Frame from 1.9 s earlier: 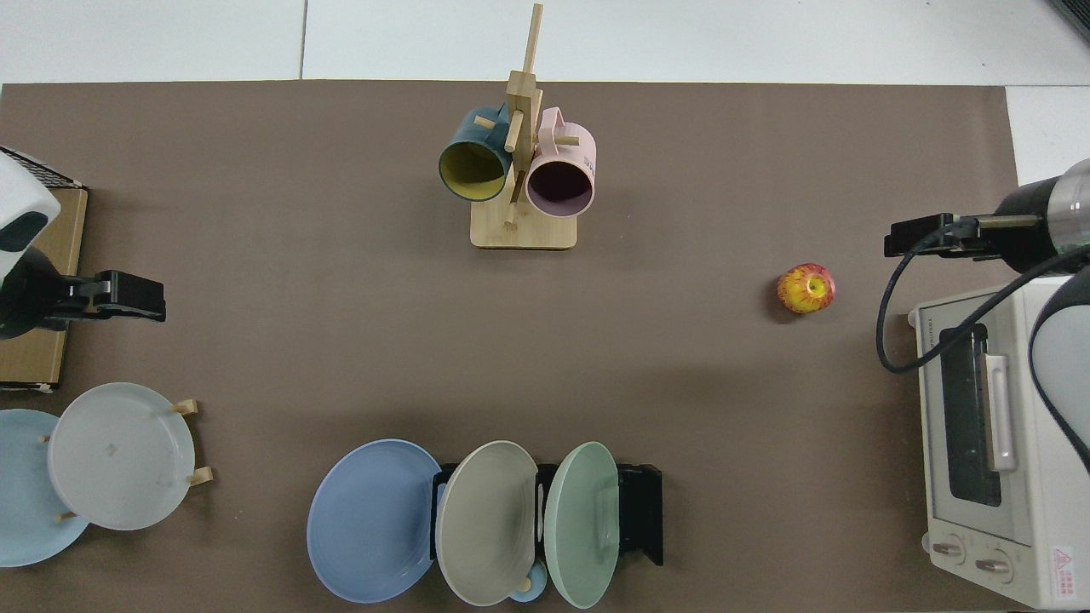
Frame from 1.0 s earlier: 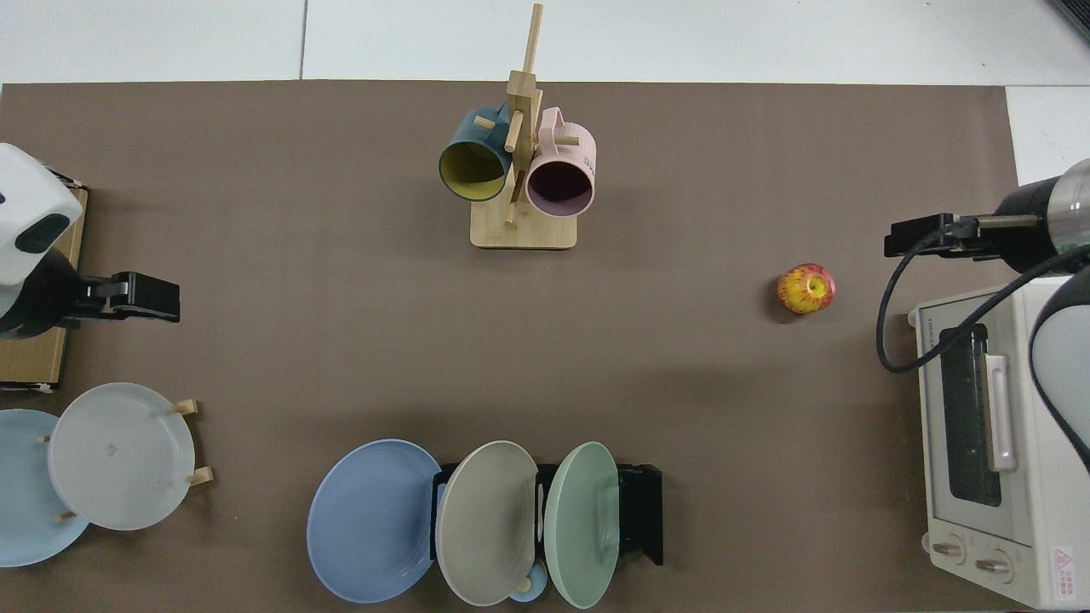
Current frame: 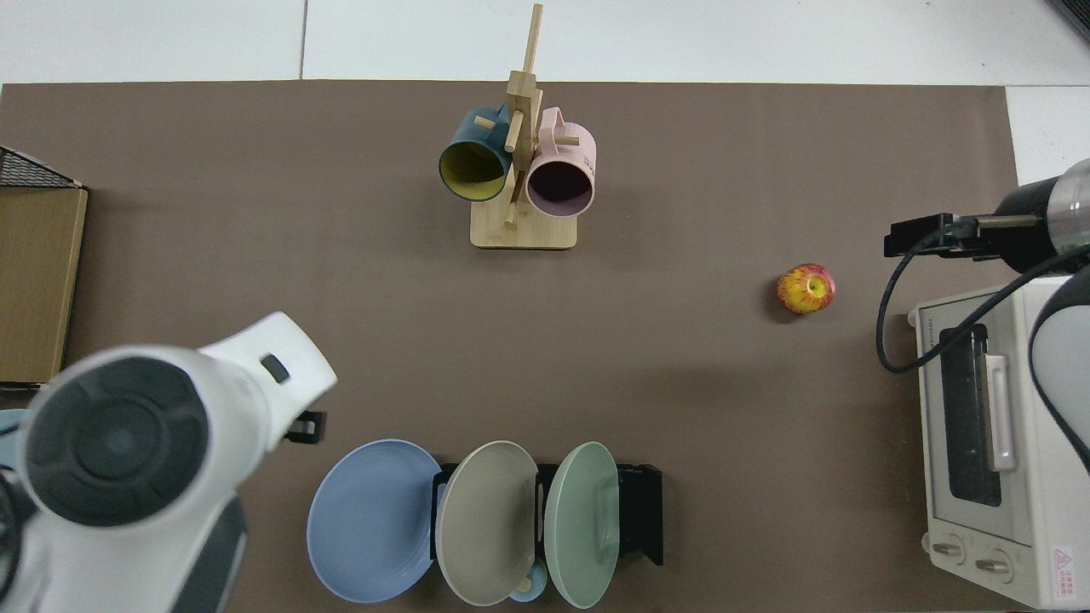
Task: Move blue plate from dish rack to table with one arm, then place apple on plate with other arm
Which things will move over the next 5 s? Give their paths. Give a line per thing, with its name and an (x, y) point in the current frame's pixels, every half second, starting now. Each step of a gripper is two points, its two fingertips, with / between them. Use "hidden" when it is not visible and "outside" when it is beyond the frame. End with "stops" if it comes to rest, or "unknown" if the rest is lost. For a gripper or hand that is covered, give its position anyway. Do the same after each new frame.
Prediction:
blue plate: (375, 521) (375, 521) (375, 521) (375, 520) (365, 527) (351, 540) (347, 543) (389, 425) (484, 336) (536, 352) (548, 362)
robot's left gripper: (314, 444)/(228, 439) (339, 473)/(262, 475) (362, 482)/(292, 482) (364, 504)/(315, 499) (338, 491)/(323, 489) (340, 496)/(329, 495) (335, 488)/(324, 487) (300, 366)/(290, 368) (434, 321)/(426, 323) (490, 338)/(482, 340) (504, 348)/(496, 350)
robot's right gripper: (973, 253)/(891, 248) (973, 253)/(891, 248) (973, 253)/(891, 248) (973, 253)/(892, 248) (973, 253)/(892, 248) (973, 253)/(891, 248) (973, 253)/(892, 248) (943, 249)/(862, 250) (855, 260)/(789, 265) (839, 272)/(779, 276) (832, 284)/(775, 288)

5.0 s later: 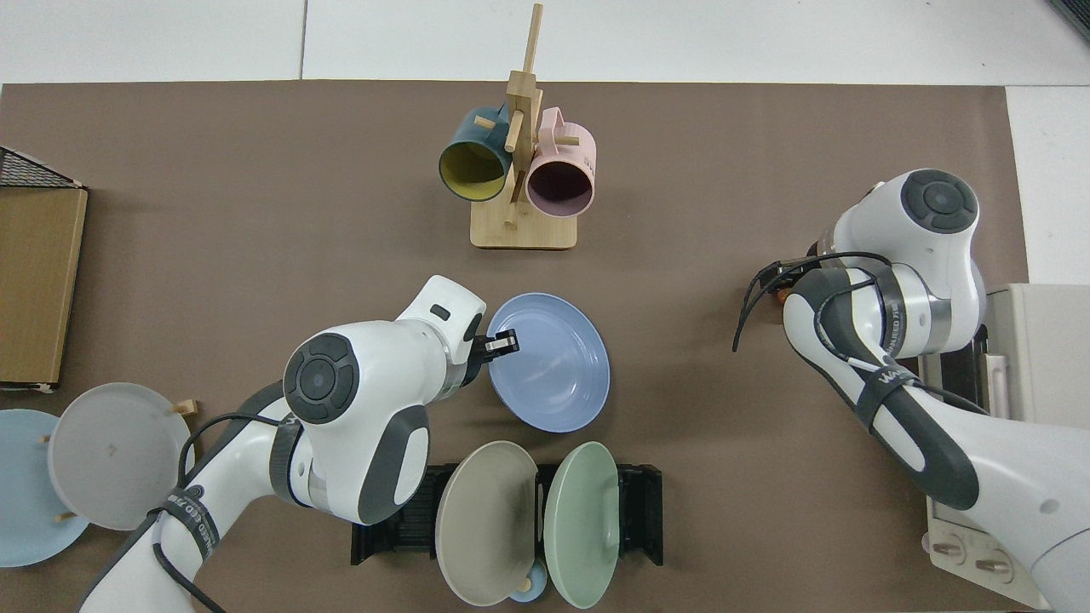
red-yellow apple: hidden hidden hidden (788, 292) (774, 298) (687, 333) (630, 360) (551, 374) (545, 377) stops
robot's left gripper: (504, 348)/(496, 350) (517, 344)/(475, 357) (493, 334)/(438, 351) (372, 322)/(304, 334) (195, 318)/(112, 326) (188, 322)/(104, 325) (194, 330)/(106, 331) (191, 306)/(101, 311) (191, 298)/(100, 302) (191, 298)/(101, 302) (199, 298)/(109, 301)
robot's right gripper: (832, 284)/(775, 288) (823, 291)/(777, 294) (824, 284)/(776, 290) (805, 291)/(753, 297) (801, 296)/(747, 301) (722, 320)/(667, 322) (624, 361)/(569, 358) (575, 368)/(525, 362) (572, 374)/(525, 368) (576, 364)/(516, 357) (604, 324)/(538, 319)

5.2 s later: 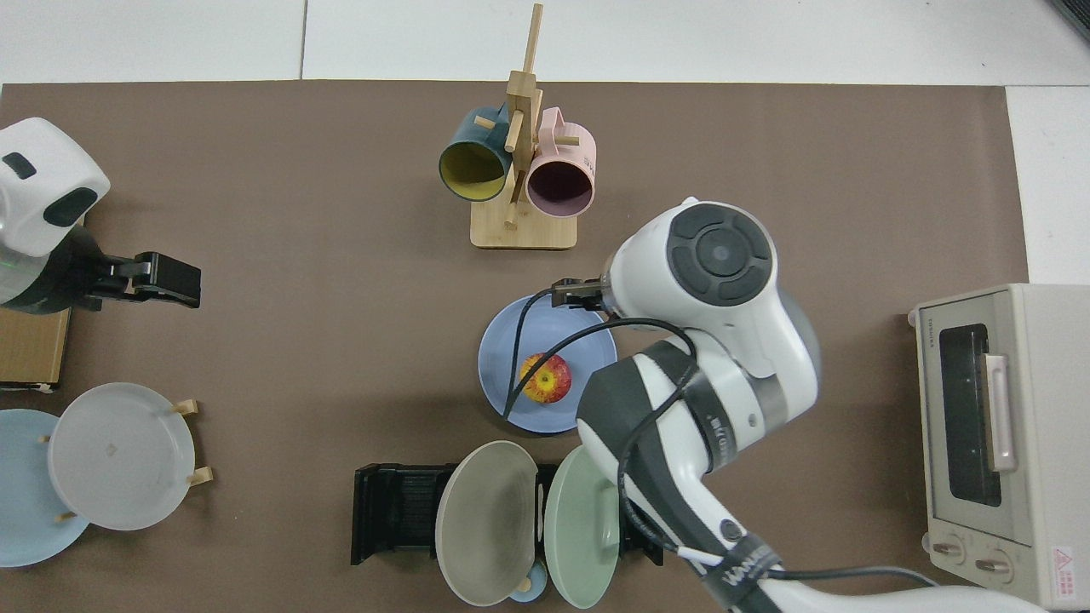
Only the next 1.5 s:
robot's right gripper: (649, 301)/(580, 299) (788, 252)/(714, 260) (913, 256)/(833, 269) (974, 247)/(889, 257)

